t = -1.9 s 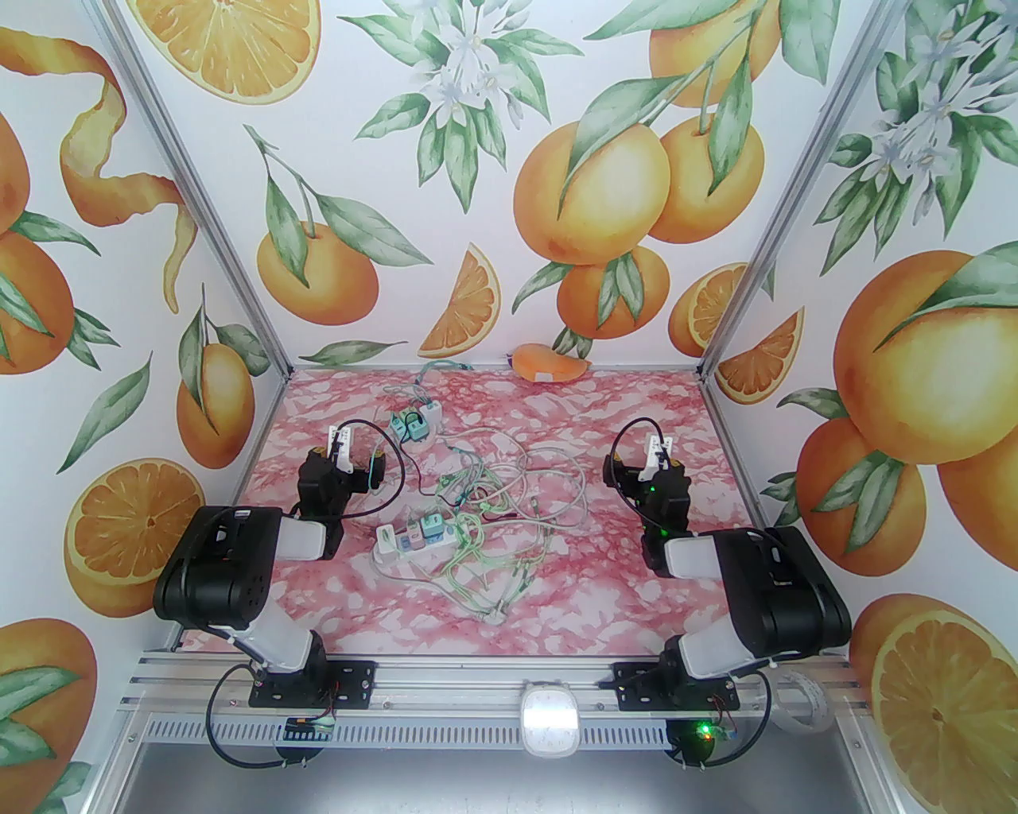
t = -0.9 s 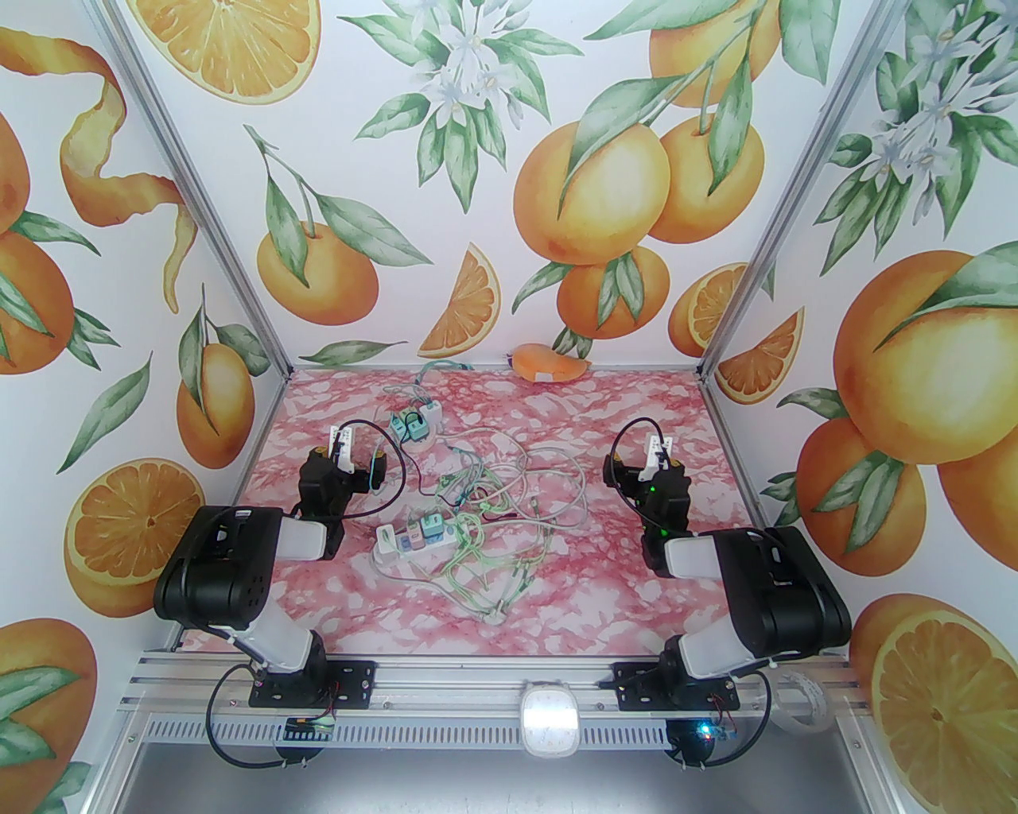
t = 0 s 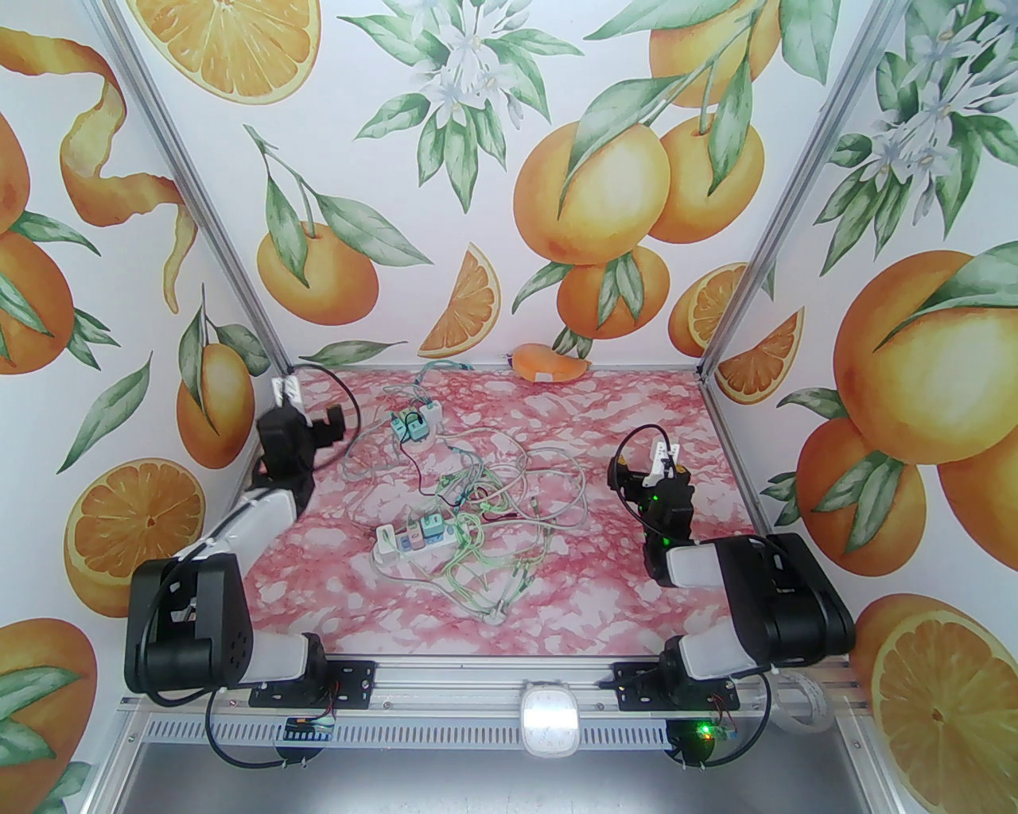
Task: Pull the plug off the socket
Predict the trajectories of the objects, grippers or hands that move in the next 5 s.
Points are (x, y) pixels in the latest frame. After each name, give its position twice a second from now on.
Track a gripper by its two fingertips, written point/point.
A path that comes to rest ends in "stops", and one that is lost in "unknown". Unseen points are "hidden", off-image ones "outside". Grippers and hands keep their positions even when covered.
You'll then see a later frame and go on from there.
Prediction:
white power strip: (425, 541) (425, 541) (425, 541) (427, 541) (454, 536) (495, 527) (497, 526) (497, 514) (500, 487) (505, 470) (504, 472)
white charger plug: (387, 539) (387, 539) (387, 539) (388, 538) (417, 530) (461, 518) (464, 516) (468, 510) (476, 491) (485, 475) (486, 475)
pink charger plug: (415, 534) (415, 534) (415, 534) (417, 533) (445, 528) (486, 521) (490, 519) (492, 508) (497, 481) (503, 463) (503, 463)
teal charger plug: (433, 526) (433, 526) (433, 526) (434, 525) (461, 522) (504, 518) (506, 516) (507, 503) (508, 470) (513, 451) (514, 452)
left gripper: (277, 378)/(294, 377) (247, 405)/(264, 404) (267, 480)/(286, 480) (311, 523)/(328, 520) (366, 540)/(380, 533) (406, 520)/(417, 510) (394, 505)/(405, 495) (384, 492)/(396, 482) (380, 483)/(393, 476) (380, 479)/(394, 473) (377, 471)/(392, 466)
right gripper: (659, 442)/(678, 445) (695, 420)/(714, 426) (622, 391)/(641, 394) (571, 402)/(590, 401) (540, 412)/(557, 408) (533, 435)/(550, 429) (521, 482)/(537, 474) (513, 498)/(529, 489) (515, 462)/(531, 454) (505, 458)/(521, 449) (486, 503)/(501, 492)

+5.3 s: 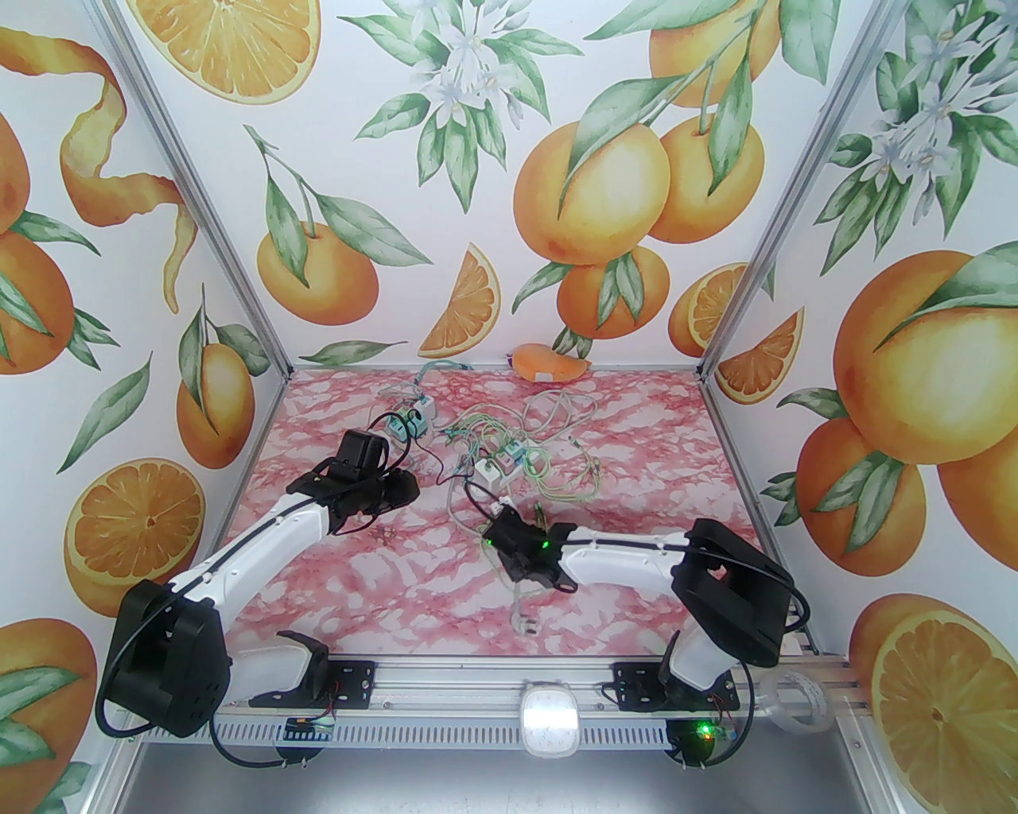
left gripper: (374, 461)/(390, 458) (394, 428)/(412, 439) (458, 418)/(477, 434) (484, 425)/(503, 441) (484, 437)/(503, 451) (485, 448)/(503, 462) (485, 458)/(503, 471) (486, 462)/(503, 473) (486, 463)/(503, 475) (484, 463)/(501, 474) (483, 455)/(501, 467)
right gripper: (490, 517)/(503, 507) (550, 482)/(565, 476) (562, 450)/(583, 443) (581, 439)/(601, 432) (565, 437)/(586, 431) (550, 435)/(571, 429) (536, 434)/(557, 427) (529, 434)/(549, 427) stops

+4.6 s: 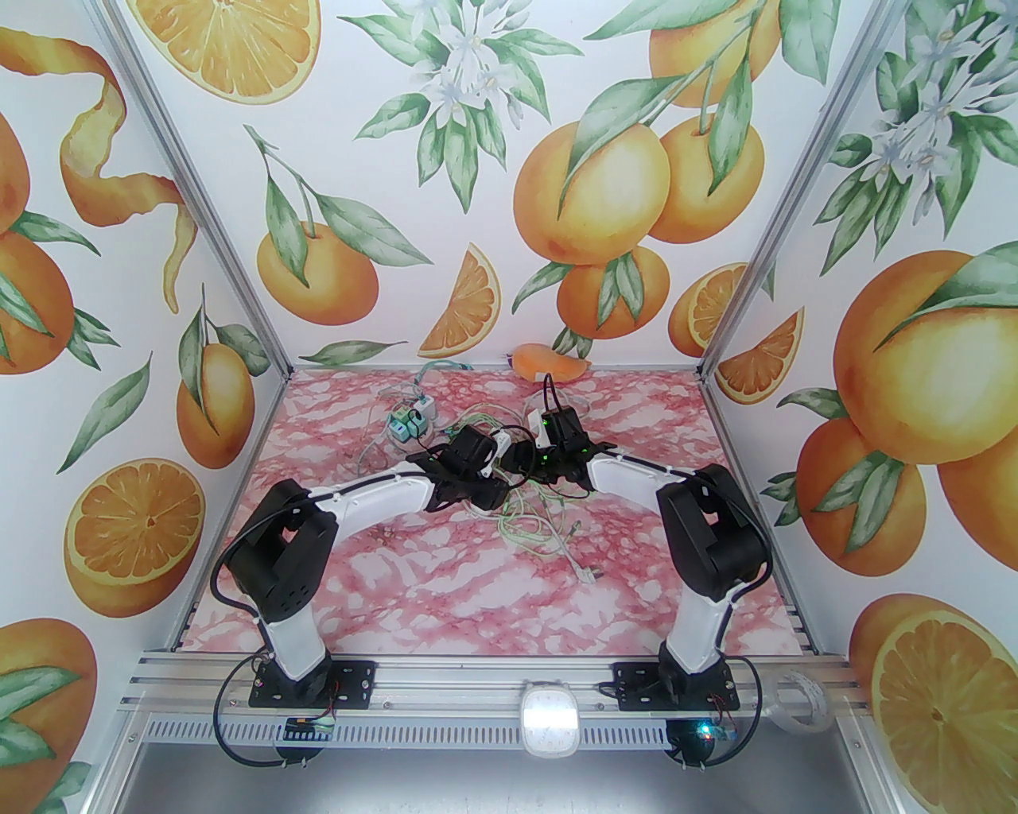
left gripper: (484, 463)/(501, 474) (483, 453)/(501, 465) (487, 444)/(507, 456) (505, 431)/(524, 444) (508, 398)/(527, 411) (476, 395)/(496, 406) (389, 438)/(411, 445) (302, 481)/(325, 483) (282, 506)/(305, 510) (278, 523)/(302, 531) (272, 524)/(296, 535)
right gripper: (525, 436)/(542, 429) (528, 434)/(546, 427) (551, 423)/(570, 417) (617, 394)/(638, 390) (645, 406)/(666, 402) (657, 415)/(678, 412) (646, 420)/(667, 416) (635, 425)/(656, 420) (629, 428)/(650, 423) (622, 429)/(643, 425) (607, 430)/(628, 425)

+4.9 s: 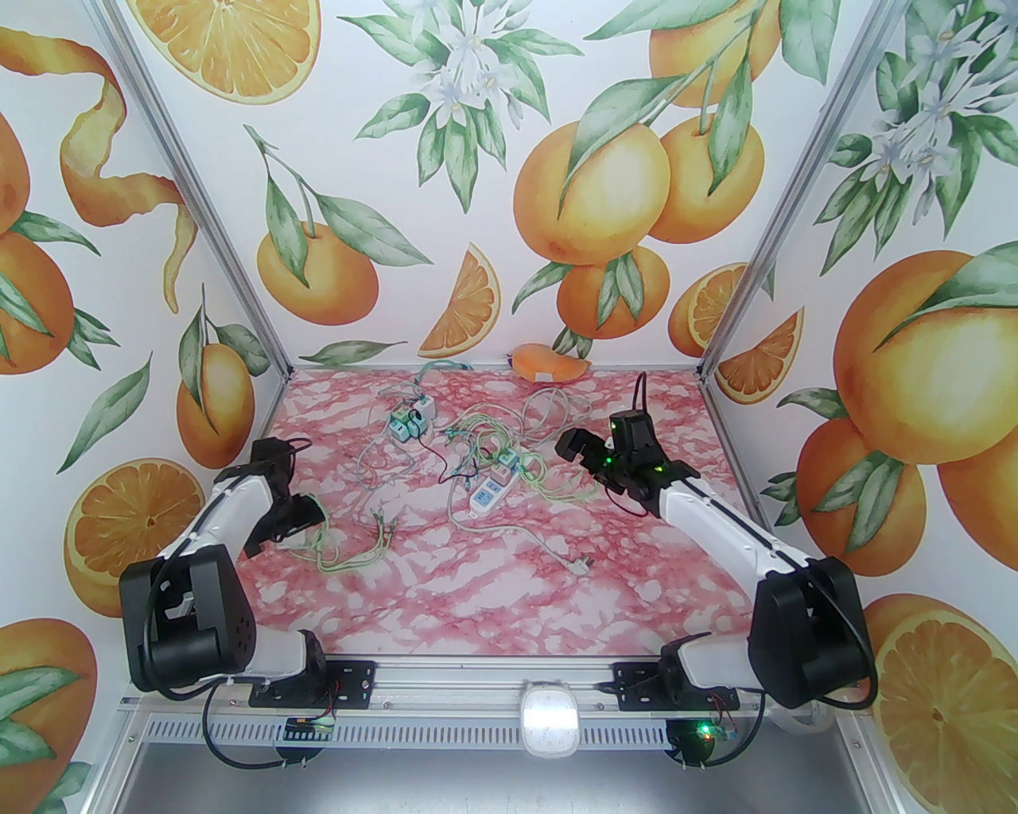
left gripper: (272, 525)/(296, 536) (270, 521)/(297, 534) (267, 518)/(297, 533) (266, 472)/(299, 477) (350, 430)/(380, 437) (435, 428)/(461, 439) (473, 446)/(495, 459) (477, 453)/(498, 465) (482, 460)/(502, 471) (485, 467)/(503, 476) (484, 471)/(499, 481)
right gripper: (609, 429)/(630, 425) (599, 431)/(620, 426) (589, 432)/(609, 428) (582, 427)/(602, 422) (573, 421)/(594, 416) (569, 420)/(589, 415) (567, 423)/(587, 418) (560, 425)/(580, 420) (553, 428)/(572, 422) (545, 430)/(564, 424) (531, 435)/(549, 430)

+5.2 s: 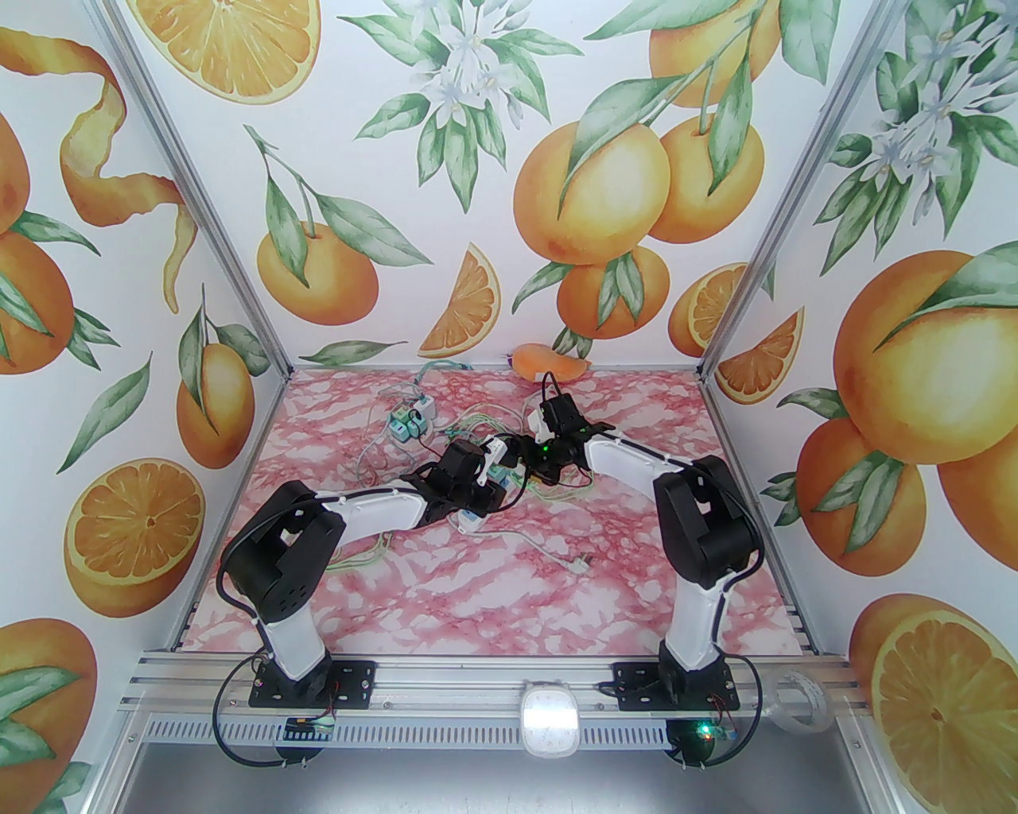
left gripper: (484, 472)/(498, 482) (484, 474)/(498, 483) (484, 471)/(498, 480) (484, 461)/(499, 470) (483, 446)/(497, 455) (472, 408)/(486, 417) (444, 359)/(458, 366) (388, 334)/(404, 341) (312, 363)/(329, 368) (310, 436)/(327, 442) (350, 496)/(366, 502)

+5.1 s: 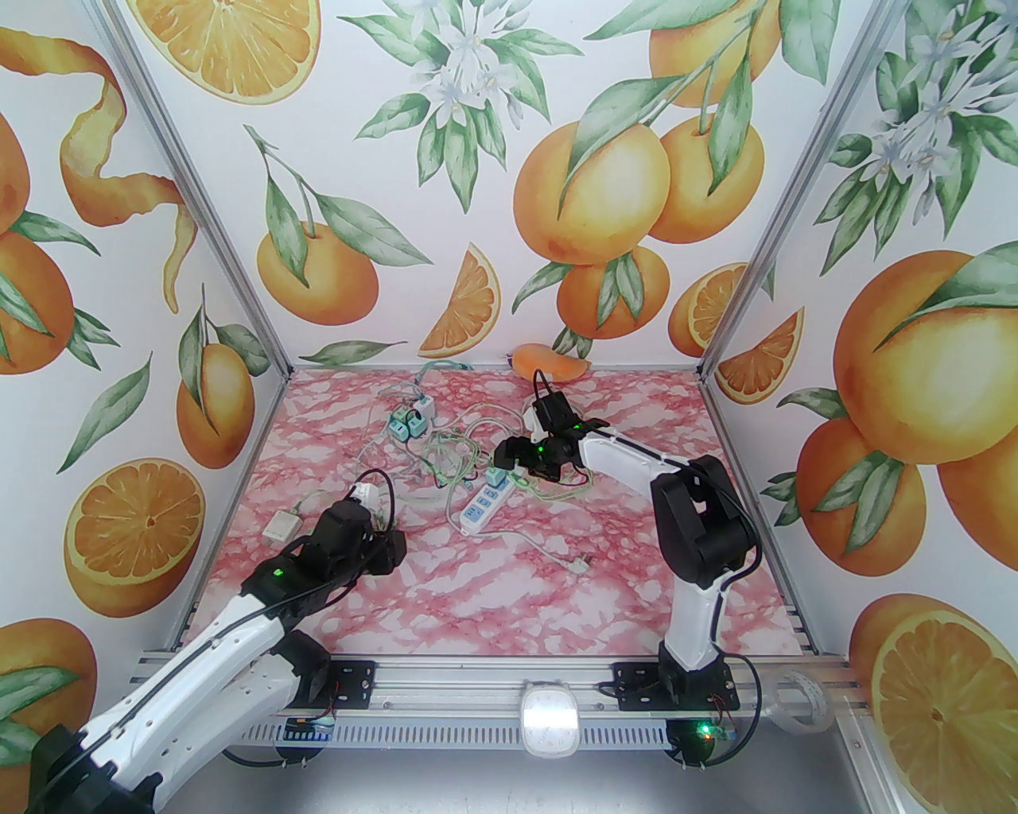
left gripper: (359, 507)/(375, 514) (373, 489)/(391, 497) (386, 471)/(406, 480) (401, 454)/(423, 464) (425, 444)/(446, 455) (448, 436)/(469, 449) (477, 444)/(497, 457) (492, 450)/(510, 463) stops
right gripper: (520, 436)/(536, 431) (528, 433)/(545, 427) (536, 430)/(553, 424) (540, 431)/(557, 425) (529, 448)/(545, 441) (530, 448)/(545, 442) (536, 434)/(552, 427) (531, 436)/(546, 430) (528, 437)/(544, 430) stops

